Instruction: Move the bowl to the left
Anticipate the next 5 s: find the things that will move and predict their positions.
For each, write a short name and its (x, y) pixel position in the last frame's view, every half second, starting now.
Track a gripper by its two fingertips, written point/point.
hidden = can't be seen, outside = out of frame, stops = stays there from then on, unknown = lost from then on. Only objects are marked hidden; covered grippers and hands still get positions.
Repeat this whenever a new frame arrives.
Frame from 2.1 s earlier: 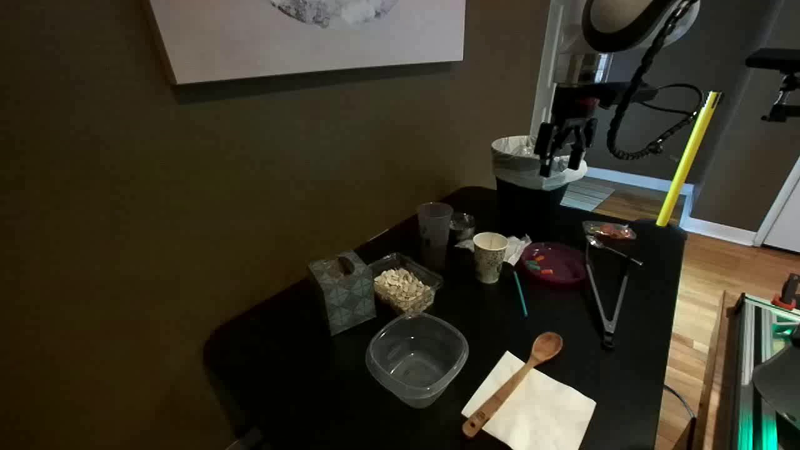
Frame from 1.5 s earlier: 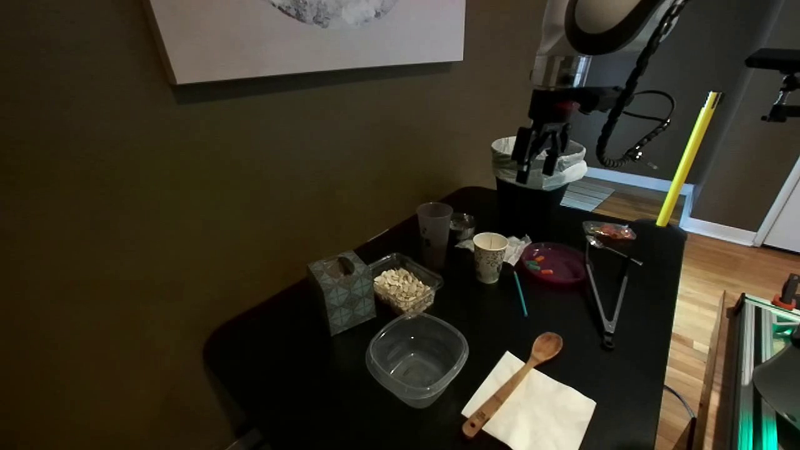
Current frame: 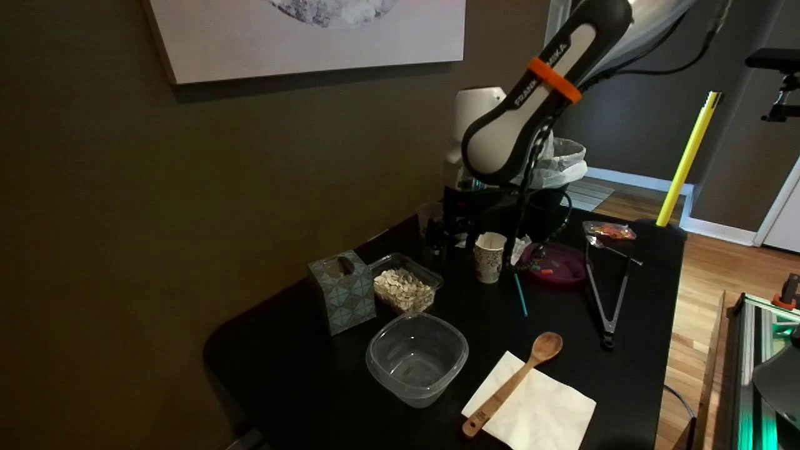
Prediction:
clear plastic container of pumpkin seeds: (404, 285) (404, 285) (404, 285) (404, 287) (402, 294) (401, 301) (405, 296) (408, 290) (413, 282) (433, 277) (457, 280)
teal patterned tissue box: (342, 292) (342, 292) (342, 292) (341, 293) (332, 297) (324, 300) stops
gripper: (467, 251)/(438, 261) (455, 269)/(423, 277) (455, 276)/(423, 281) (455, 285)/(429, 289) (448, 290)/(437, 292) (442, 290)/(438, 291) (439, 280)/(436, 280) (445, 274)/(442, 274) (451, 271)/(449, 270) (465, 260)/(462, 259) (507, 268)/(506, 267)

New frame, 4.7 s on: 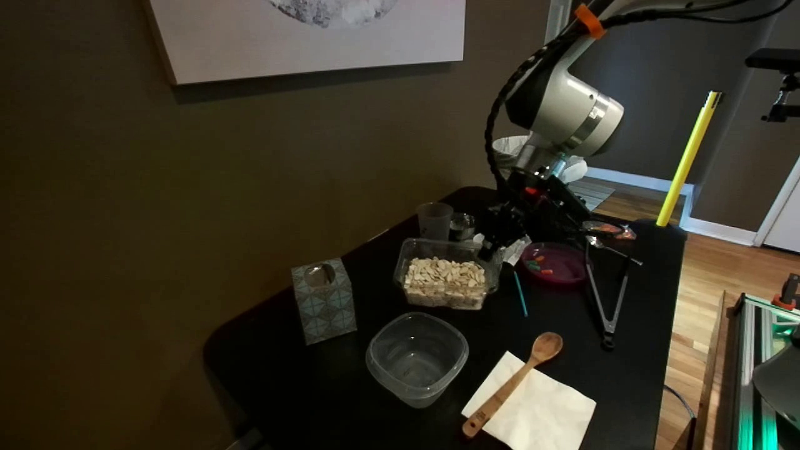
clear plastic container of pumpkin seeds: (446, 275) (467, 285) (496, 297) (546, 323) (546, 330) (582, 391) (589, 427) (570, 436) hidden hidden hidden
gripper: (484, 261)/(482, 260) (511, 271)/(509, 270) (523, 274)/(522, 274) (562, 292)/(562, 292) (561, 296)/(562, 296) (579, 343)/(581, 344) (581, 378)/(583, 379) (562, 390)/(563, 392) (532, 442)/(534, 444) (509, 447)/(510, 449) (510, 425)/(521, 442)

